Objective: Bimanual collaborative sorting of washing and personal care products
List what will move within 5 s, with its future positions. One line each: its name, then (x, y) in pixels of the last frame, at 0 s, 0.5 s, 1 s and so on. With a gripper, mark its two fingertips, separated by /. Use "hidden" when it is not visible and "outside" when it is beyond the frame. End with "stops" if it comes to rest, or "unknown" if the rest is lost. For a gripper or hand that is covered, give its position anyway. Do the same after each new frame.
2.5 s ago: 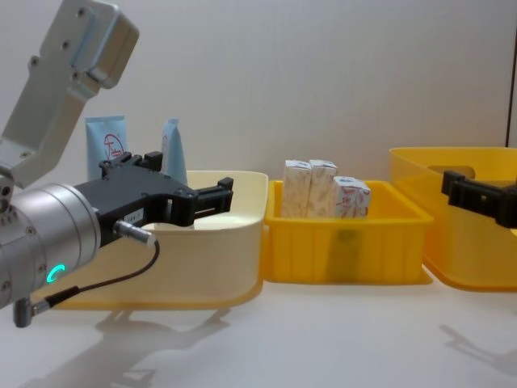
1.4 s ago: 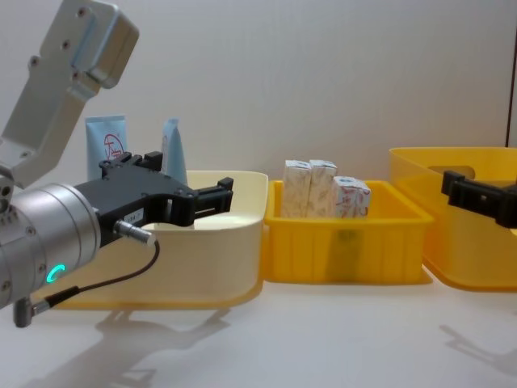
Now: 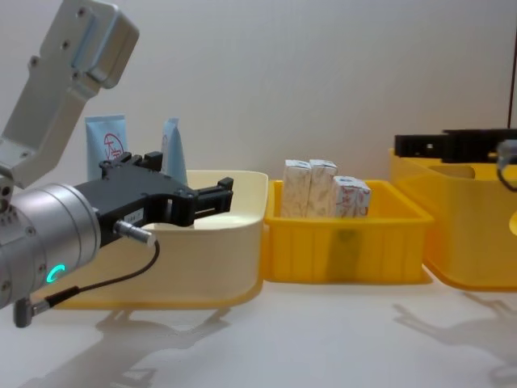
red-patterned tissue pack: (347, 225) (347, 225) (347, 225) (347, 225) (347, 225) (347, 225) (347, 224) (347, 224) (345, 219) (341, 187) (361, 125)
right gripper: (398, 146)/(449, 141) (345, 161)/(387, 151) (326, 166)/(367, 155) (327, 169)/(376, 161) (324, 178)/(377, 171) (319, 185)/(376, 177) (321, 186)/(371, 180) (326, 186)/(364, 182) (329, 182)/(358, 179) (326, 151)/(356, 148) (348, 91)/(378, 89)

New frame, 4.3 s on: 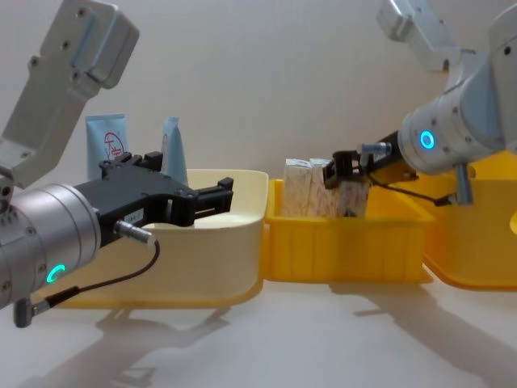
red-patterned tissue pack: (343, 213) (338, 149) (396, 89) (455, 29) (469, 70) (473, 157) (470, 204) (467, 212) (462, 211) (458, 211) (458, 211)
left gripper: (155, 163)/(226, 195) (155, 163)/(226, 195) (155, 163)/(226, 195) (155, 163)/(226, 195) (155, 163)/(226, 195) (155, 163)/(226, 195) (155, 163)/(226, 195) (155, 155)/(226, 185) (153, 151)/(221, 177) (151, 156)/(215, 179) (151, 164)/(211, 185)
right gripper: (327, 176)/(357, 173) (325, 113)/(355, 111) (383, 57)/(412, 55) (441, 0)/(469, 0) (456, 38)/(484, 36) (456, 58)/(496, 55) (453, 68)/(505, 65) (451, 71)/(508, 67) stops

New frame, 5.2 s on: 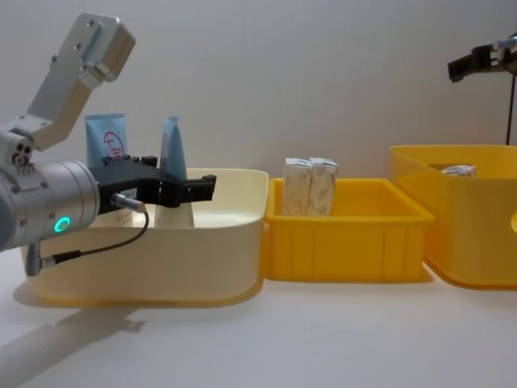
blue and white cleanser tube: (174, 198) (174, 198) (173, 197) (173, 196) (173, 196) (175, 165) (178, 114) (180, 65) (175, 38) (172, 31) (171, 31)
left gripper: (150, 167)/(210, 188) (162, 170)/(203, 186) (175, 174)/(194, 182) (180, 175)/(191, 180) (180, 175)/(191, 180) (182, 143)/(193, 148) (186, 89)/(197, 93) (188, 37)/(199, 40) (181, 5)/(193, 6) (176, 0)/(187, 0) (175, 0)/(187, 0)
right gripper: (452, 71)/(508, 67) (452, 71)/(508, 67) (452, 71)/(508, 67) (452, 71)/(508, 67) (452, 71)/(508, 67) (452, 71)/(508, 67) (452, 71)/(508, 67) (448, 70)/(502, 66) (421, 66)/(467, 59) (386, 62)/(426, 53) (354, 61)/(393, 49)

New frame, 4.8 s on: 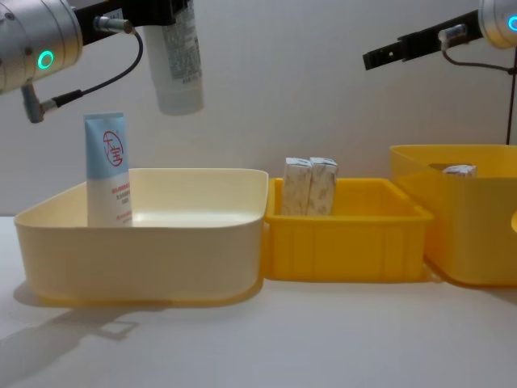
blue and white cleanser tube: (171, 29) (170, 33) (170, 39) (170, 39) (170, 37) (169, 42) (165, 48) (169, 50) (174, 52) (178, 53) (179, 53)
left gripper: (175, 0)/(187, 0) (175, 0)/(187, 1) (175, 5)/(187, 7) (175, 3)/(187, 5) (176, 2)/(187, 4) (174, 6)/(185, 9) (170, 12)/(182, 15) (173, 14)/(185, 17) (178, 15)/(189, 18) (182, 16)/(194, 18) (183, 16)/(194, 18)
right gripper: (367, 61)/(406, 50) (334, 61)/(375, 48) (307, 65)/(347, 49) (279, 82)/(314, 60) (239, 102)/(267, 76) (216, 104)/(244, 77) (209, 94)/(241, 70) (199, 91)/(233, 69) (188, 89)/(223, 70) (177, 87)/(214, 71) (168, 93)/(206, 78)

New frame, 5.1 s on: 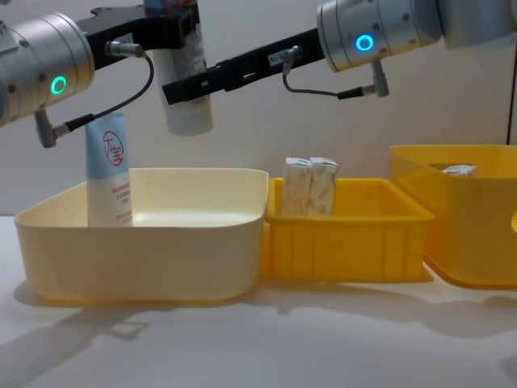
blue and white cleanser tube: (179, 53) (178, 52) (177, 54) (176, 55) (176, 55) (176, 55) (186, 51) (211, 40) (284, 20) (373, 19) (455, 46)
left gripper: (183, 15)/(194, 18) (183, 13)/(194, 15) (183, 13)/(194, 15) (183, 13)/(195, 15) (183, 13)/(195, 15) (179, 11)/(197, 15) (163, 8)/(206, 16) (147, 5)/(217, 16) stops
right gripper: (166, 95)/(204, 79) (161, 97)/(200, 81) (162, 95)/(186, 83) (164, 93)/(179, 84) (164, 93)/(179, 84) (164, 93)/(179, 85) (174, 90)/(188, 81) (199, 80)/(213, 72) (272, 61)/(287, 53) (362, 57)/(376, 51) (445, 79)/(459, 74)

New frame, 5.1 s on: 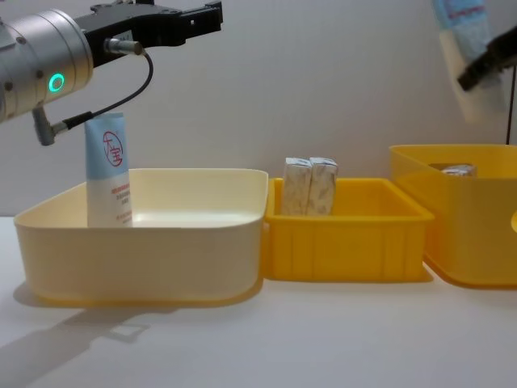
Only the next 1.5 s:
blue and white cleanser tube: (471, 51) (491, 85) (483, 132) hidden
right gripper: (462, 83)/(476, 78) (493, 105)/(508, 101) (499, 110)/(515, 105) (501, 110)/(515, 105)

